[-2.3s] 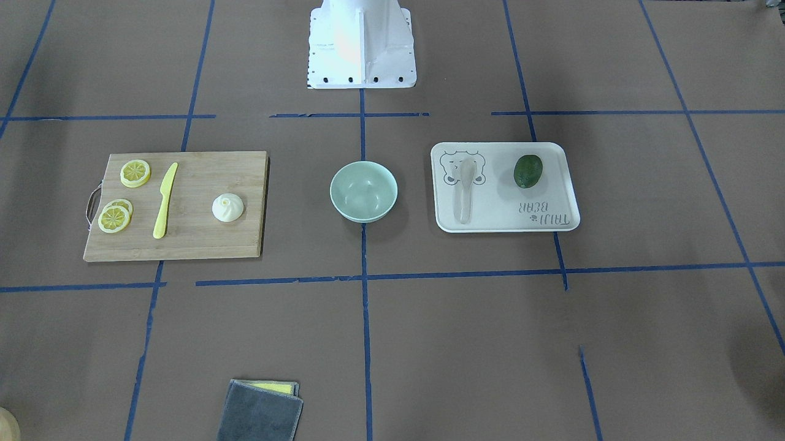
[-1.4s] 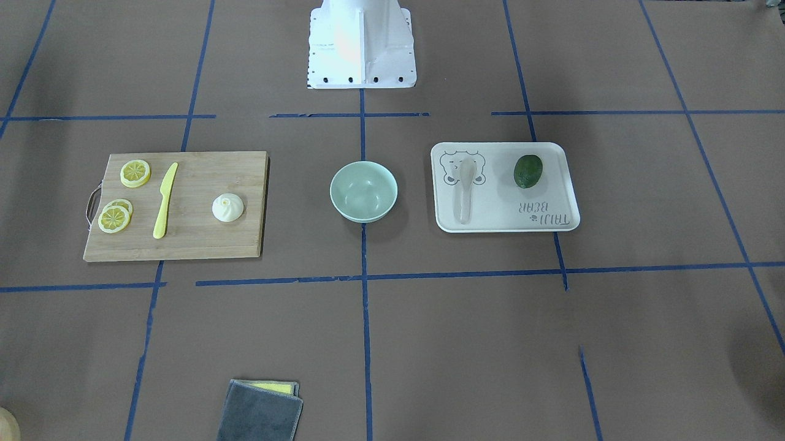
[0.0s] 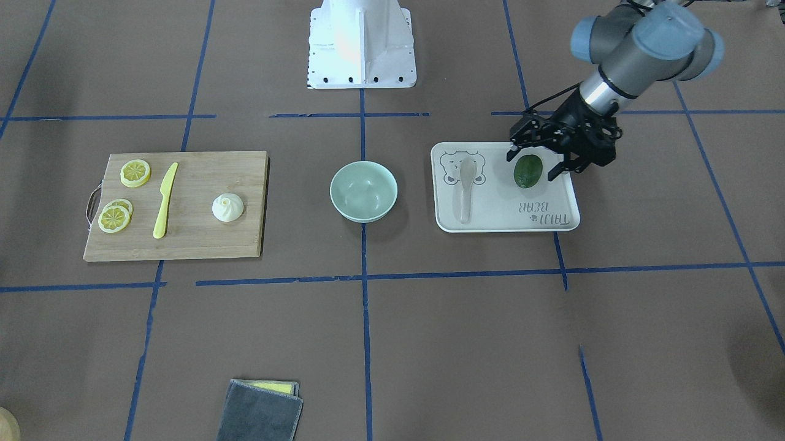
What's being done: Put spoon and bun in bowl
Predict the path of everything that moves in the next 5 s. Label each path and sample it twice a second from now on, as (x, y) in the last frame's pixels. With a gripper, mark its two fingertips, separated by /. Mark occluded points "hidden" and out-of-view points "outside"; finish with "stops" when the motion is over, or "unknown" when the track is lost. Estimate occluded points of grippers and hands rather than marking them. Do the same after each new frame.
white spoon: (465, 187) (465, 187) (465, 187) (458, 188) (440, 189) (423, 190) (394, 196) (364, 203) stops
robot's left gripper: (551, 179)/(513, 161) (484, 189)/(447, 177) (476, 195)/(445, 187) (475, 198)/(448, 192) (465, 198)/(457, 196) (431, 194)/(424, 192) (375, 202)/(367, 199) (367, 207)/(359, 204) (408, 215)/(367, 203) (509, 240)/(462, 230) (630, 245)/(582, 230)
robot's right gripper: outside outside outside outside outside outside outside outside outside (24, 142)/outside (152, 168)/(109, 175)

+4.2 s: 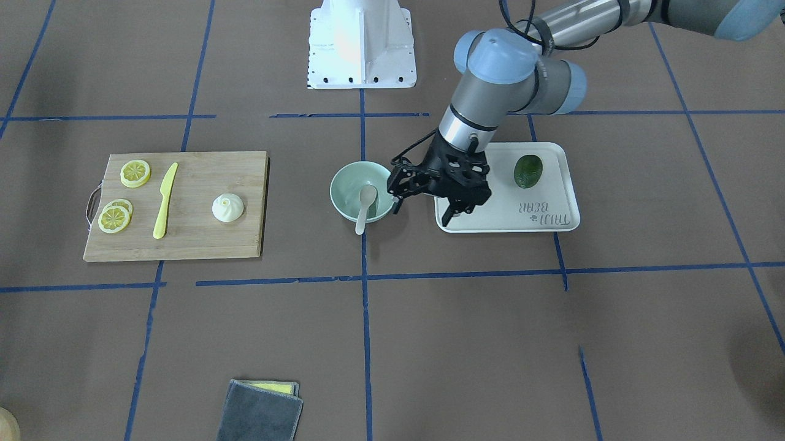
white bun: (228, 207) (228, 207) (228, 207) (228, 207) (229, 207) (232, 209) (244, 208) (287, 195) (330, 182) (357, 177) (353, 185)
robot's left gripper: (442, 225)/(397, 214) (545, 246)/(497, 233) (686, 237)/(637, 221) (753, 218)/(702, 200) stops
robot's right gripper: outside (63, 151)/(19, 162) (195, 175)/(153, 181) (243, 195)/(201, 198) (256, 206)/(216, 209) (252, 209)/(220, 211) (244, 210)/(235, 211) (269, 200)/(262, 201) (344, 180)/(337, 180) (373, 176)/(352, 175) (375, 182)/(346, 181)

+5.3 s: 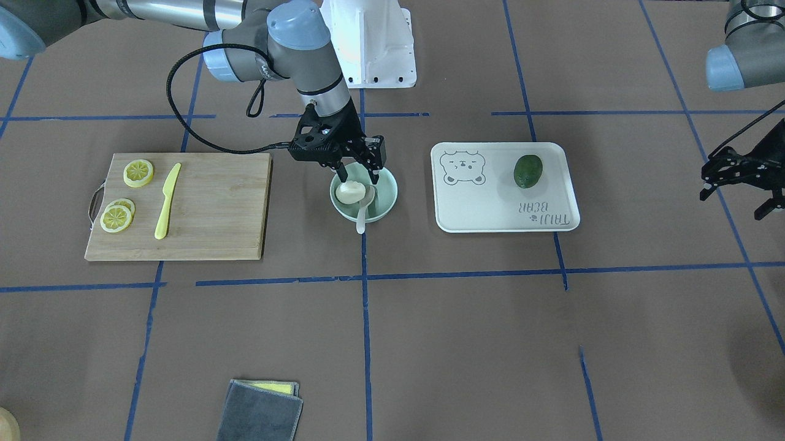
robot's left gripper: (754, 216)/(703, 198) (756, 218)/(706, 198) outside/(749, 197) outside outside outside outside outside stops
robot's right gripper: (375, 183)/(346, 181) (324, 187)/(293, 184) (180, 177)/(137, 177) (20, 161)/outside outside outside outside outside outside outside outside

